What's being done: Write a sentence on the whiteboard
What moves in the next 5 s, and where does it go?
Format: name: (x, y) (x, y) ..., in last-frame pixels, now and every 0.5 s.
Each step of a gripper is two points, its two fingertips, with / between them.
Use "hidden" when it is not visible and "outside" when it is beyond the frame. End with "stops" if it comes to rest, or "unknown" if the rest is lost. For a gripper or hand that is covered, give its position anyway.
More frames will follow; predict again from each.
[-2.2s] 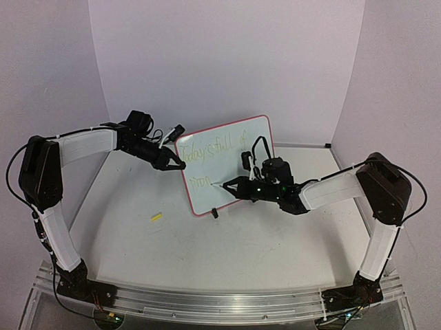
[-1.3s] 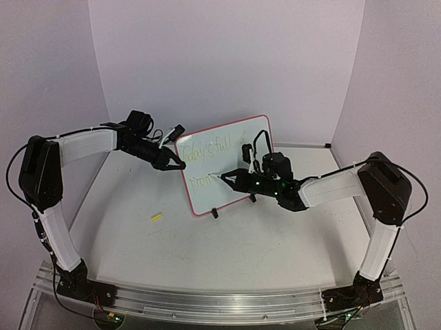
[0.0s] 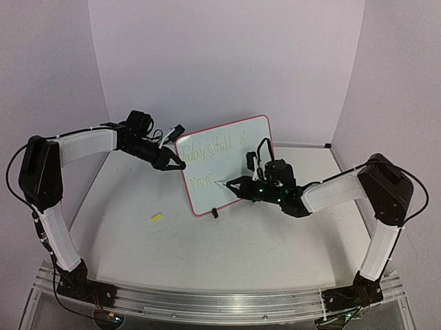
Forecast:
white marker pen: (228, 185) (231, 181) (232, 178) (231, 180) (231, 182) (231, 184) (229, 176) (227, 173) (228, 175) (233, 176) (232, 175)
right gripper: (226, 185)/(227, 182) (228, 181)/(229, 178) (230, 178)/(230, 175) (229, 180)/(230, 178) (229, 182)/(230, 180) (229, 184)/(229, 181) (227, 177)/(228, 174) (225, 173)/(226, 170) (226, 175)/(226, 172) (231, 176)/(232, 174) (230, 175)/(231, 172)

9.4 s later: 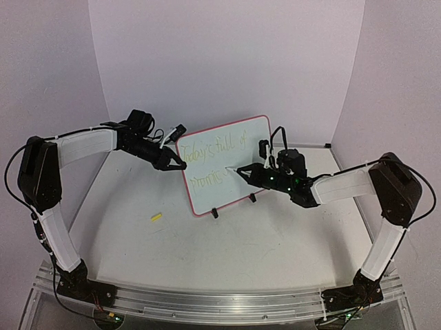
white marker pen: (238, 172) (237, 175) (240, 184) (246, 180) (246, 182) (245, 182) (244, 181) (255, 176) (271, 166) (278, 169) (282, 175)
left gripper: (185, 168)/(186, 164) (185, 168)/(186, 164) (185, 168)/(186, 164) (185, 168)/(186, 164) (185, 168)/(186, 164) (185, 168)/(186, 164) (185, 168)/(186, 164) (185, 168)/(186, 165) (185, 175)/(185, 170) (174, 172)/(175, 168) (162, 168)/(162, 165)
right gripper: (236, 172)/(237, 169) (235, 175)/(236, 172) (238, 184)/(238, 181) (244, 180)/(245, 177) (243, 182)/(244, 179) (242, 182)/(243, 179) (242, 181)/(243, 179) (253, 176)/(254, 173) (269, 167)/(270, 164) (276, 170)/(276, 166) (280, 176)/(281, 173)

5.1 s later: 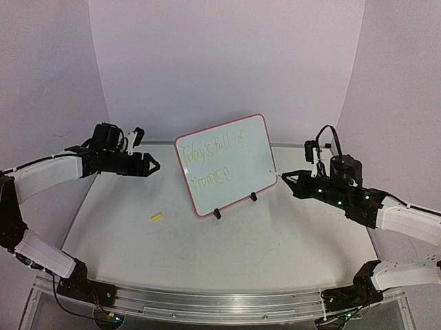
white marker pen: (283, 177) (287, 188) (288, 189) (288, 191) (289, 192) (288, 193) (286, 195) (275, 196) (265, 203) (257, 212) (245, 218)
yellow marker cap: (156, 217) (156, 217) (156, 217) hidden hidden hidden (156, 212) (170, 217) (192, 225) (210, 231) (211, 234)
left gripper: (159, 168)/(159, 164) (166, 205)/(167, 201) (161, 216)/(162, 212) (160, 222)/(162, 218) (161, 222)/(162, 218) (159, 222)/(161, 217) (155, 219)/(156, 215) (168, 223)/(169, 219) (188, 230)/(189, 226) (205, 236)/(206, 232) (205, 238)/(207, 234)
right gripper: (281, 177)/(282, 174) (285, 188)/(286, 186) (286, 189)/(287, 186) (286, 191)/(287, 188) (286, 192)/(287, 189) (286, 194)/(287, 190) (284, 196)/(285, 192) (273, 197)/(274, 193) (263, 203)/(263, 200) (256, 213)/(255, 208) (244, 219)/(242, 215)

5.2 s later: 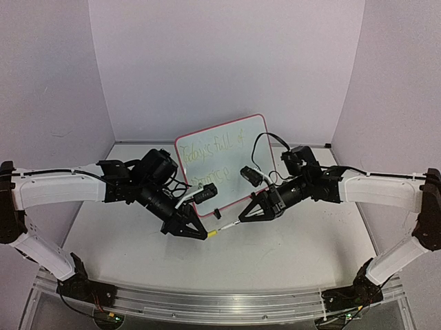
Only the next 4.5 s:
white marker pen: (241, 221) (240, 221) (239, 221) (239, 222) (238, 223) (236, 227) (230, 227) (226, 228) stops
right gripper: (240, 221)/(238, 217) (239, 221)/(237, 217) (238, 222)/(237, 218) (238, 223)/(236, 219) (237, 224)/(236, 220) (235, 227)/(234, 223) (229, 228)/(227, 224) (226, 229)/(224, 225) stops

